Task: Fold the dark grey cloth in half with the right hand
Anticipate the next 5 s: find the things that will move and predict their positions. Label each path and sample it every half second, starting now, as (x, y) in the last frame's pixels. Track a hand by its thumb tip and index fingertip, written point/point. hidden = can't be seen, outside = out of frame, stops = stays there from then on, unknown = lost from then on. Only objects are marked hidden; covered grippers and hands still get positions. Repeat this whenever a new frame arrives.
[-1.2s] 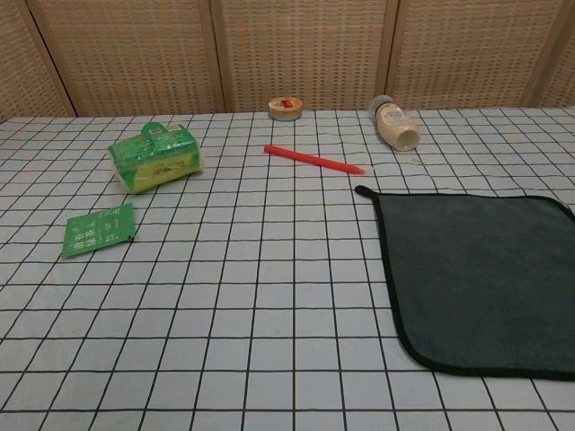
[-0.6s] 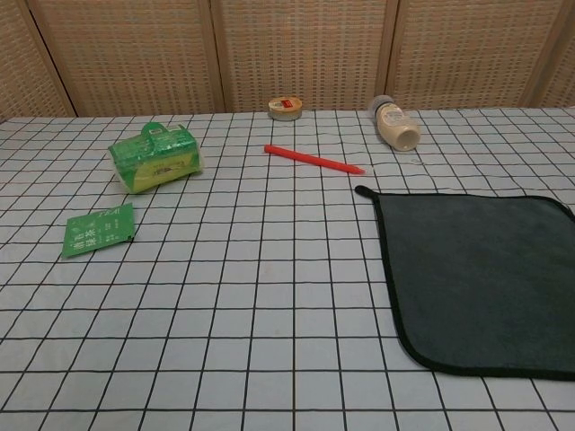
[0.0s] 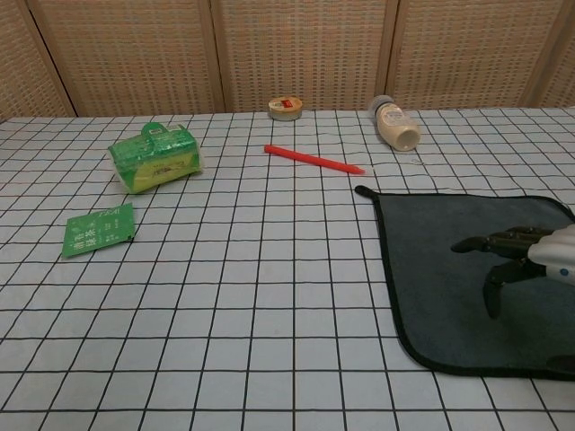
dark grey cloth with yellow underside: (497, 281) (497, 281) (496, 278) (495, 273) (493, 260) (490, 246) (488, 237) (485, 230) stops
right robot hand: (548, 363)/(494, 317) (548, 382)/(503, 345) (538, 361)/(512, 343) (521, 328)/(514, 327) (497, 272)/(490, 272) (481, 225)/(475, 224) (471, 202)/(466, 202) (463, 190)/(459, 189) (459, 182)/(455, 180) (462, 184)/(457, 182) (463, 195)/(443, 157)

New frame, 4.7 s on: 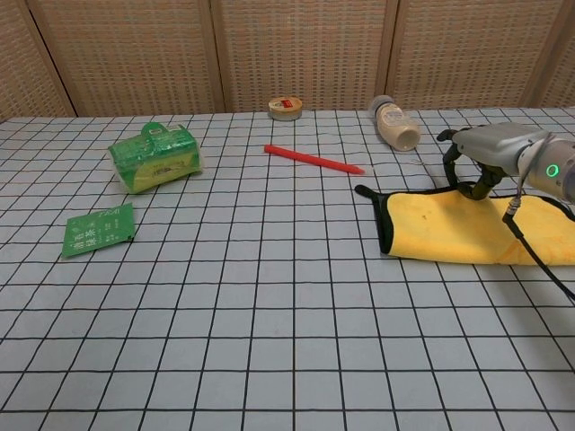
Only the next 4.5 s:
right robot hand: (459, 188)/(454, 186) (466, 199)/(436, 137) (537, 193)/(514, 151) (553, 213)/(537, 180) (546, 221)/(535, 196) (543, 212)/(545, 203) (551, 205)/(554, 196) (563, 219)/(544, 172) (567, 213)/(537, 138) (564, 191)/(535, 109)

